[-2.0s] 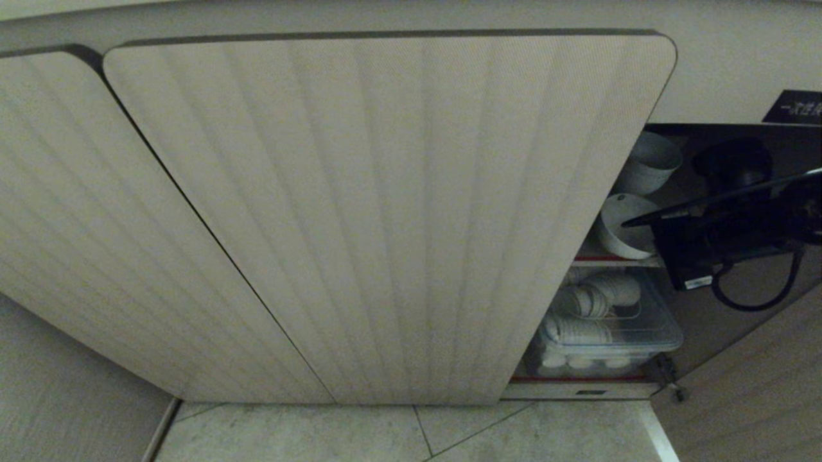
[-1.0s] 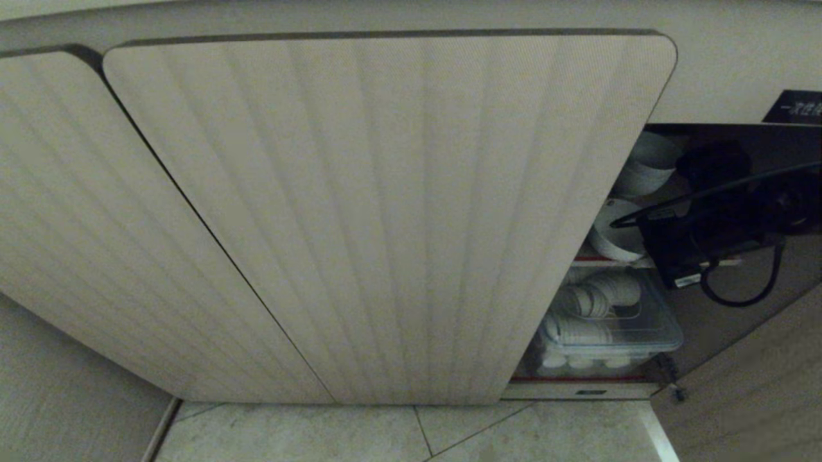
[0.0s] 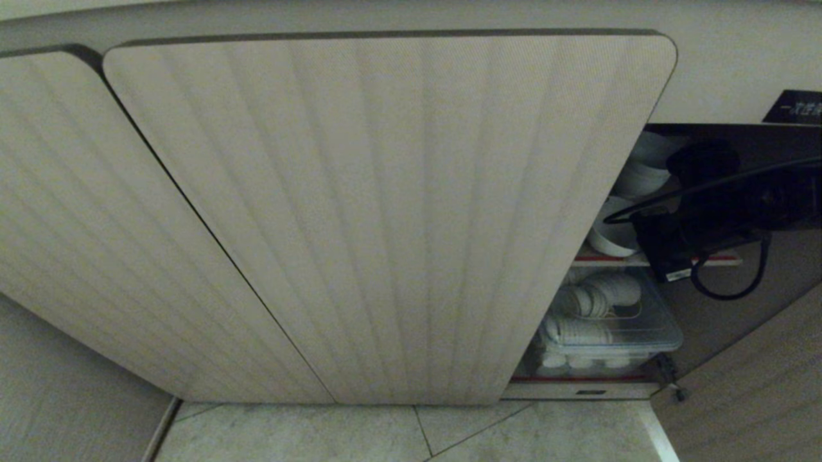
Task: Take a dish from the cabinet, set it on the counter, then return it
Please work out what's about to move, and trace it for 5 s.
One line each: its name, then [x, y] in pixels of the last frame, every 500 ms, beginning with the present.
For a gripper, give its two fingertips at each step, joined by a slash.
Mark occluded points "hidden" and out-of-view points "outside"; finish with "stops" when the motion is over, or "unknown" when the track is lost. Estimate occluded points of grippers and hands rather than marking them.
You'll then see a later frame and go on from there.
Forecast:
robot's right gripper: [625, 253]/[628, 258] [623, 249]/[625, 254] [620, 248]/[623, 253] [619, 248]/[621, 253] [618, 244]/[620, 249] [617, 241]/[619, 246] [615, 239]/[617, 244] [613, 237]/[615, 242] [612, 239]/[614, 243] [612, 224]/[625, 256] [610, 218]/[628, 260]

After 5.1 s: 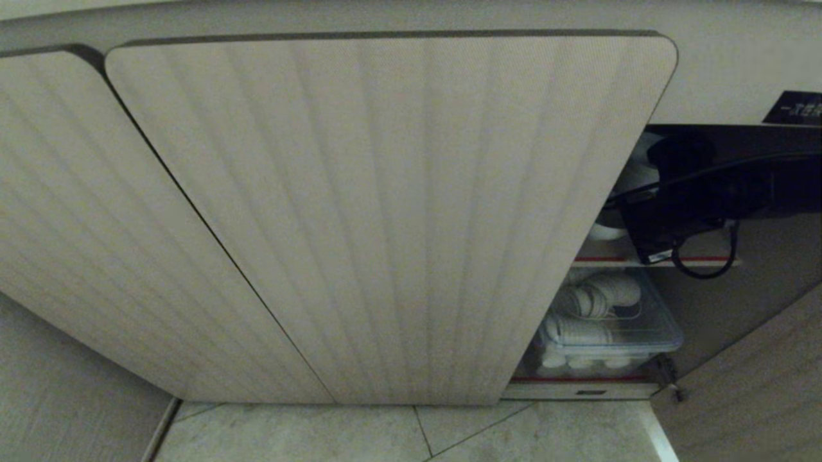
robot's right gripper: [610, 218]/[631, 261] [612, 214]/[639, 258] [616, 216]/[650, 259] [618, 214]/[659, 254] [621, 213]/[666, 250] [624, 207]/[672, 242] [628, 198]/[677, 232] [621, 202]/[672, 233] [623, 203]/[678, 229] [629, 207]/[688, 232] [635, 207]/[695, 228]

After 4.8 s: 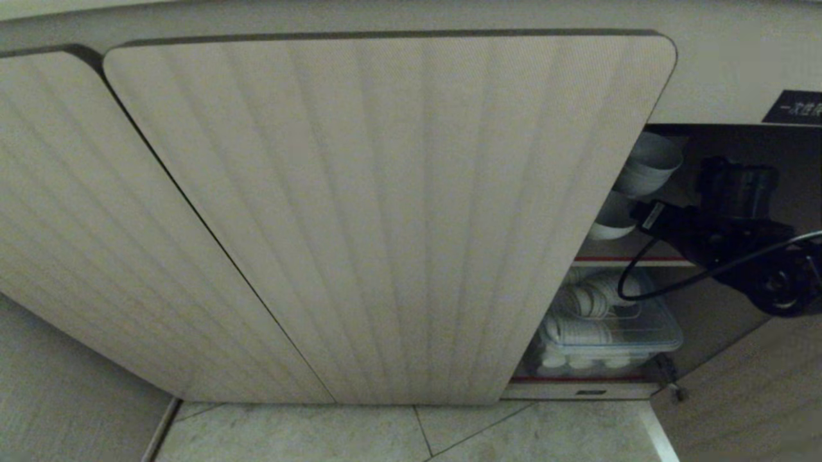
robot's right gripper: [632, 206]/[693, 228] [651, 211]/[687, 224] [673, 218]/[675, 219] [679, 223]/[682, 224] [692, 239]/[695, 239] [712, 254]/[715, 255] [728, 274]/[731, 275] [751, 302]/[754, 303] [778, 330]/[782, 331] [810, 405]/[814, 405] [815, 459]/[818, 459]

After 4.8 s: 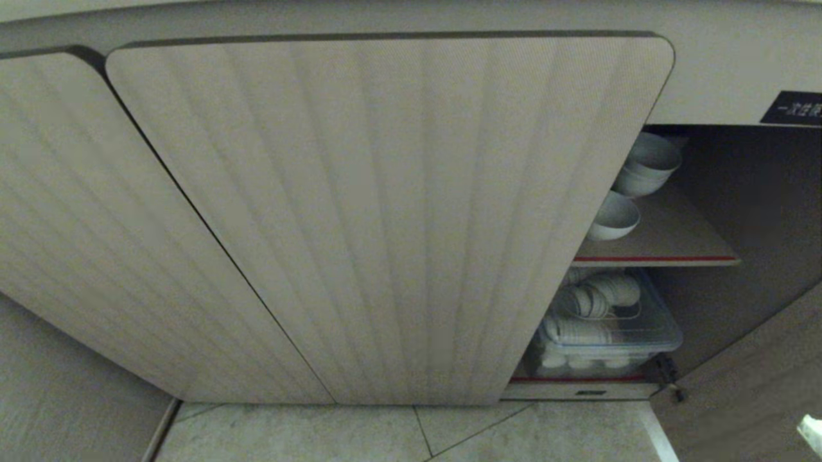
robot's right gripper: [810, 432]/[813, 432] outside outside outside stops

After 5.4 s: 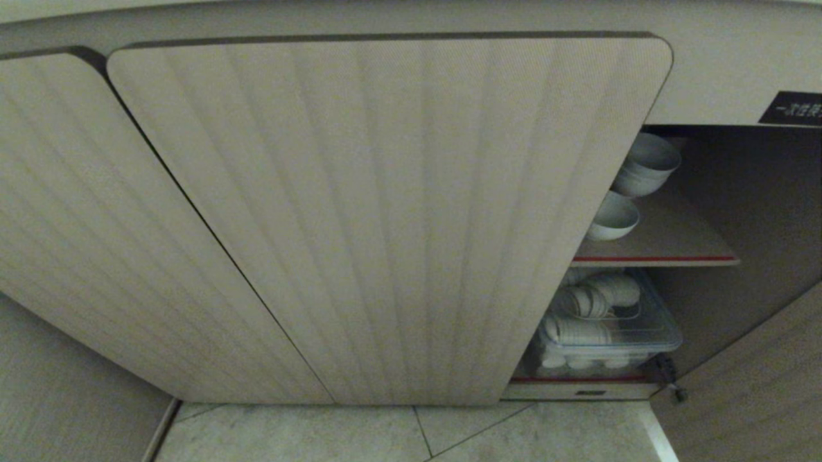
white ceramic bowl: [611, 216] [611, 216] [611, 216] [609, 212] [595, 195] [580, 175] [565, 153] [556, 140] [556, 139] [554, 139] [542, 140]

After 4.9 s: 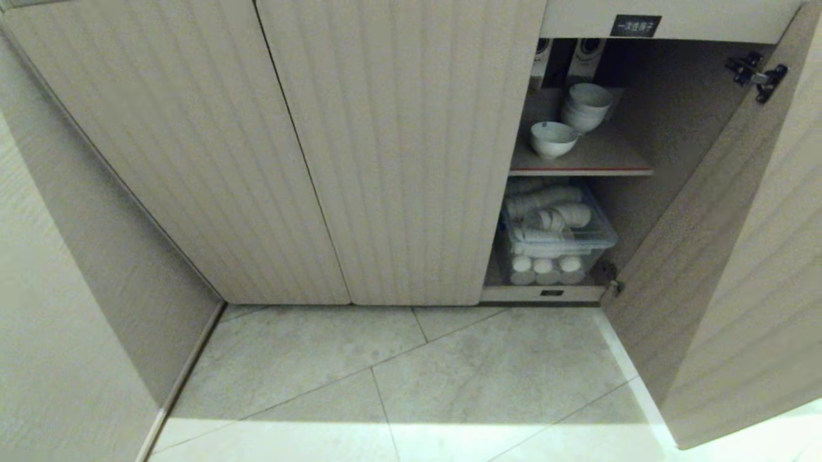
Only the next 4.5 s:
white ceramic bowl: [552, 140] [514, 140] [474, 139] [466, 138] [458, 138] stops

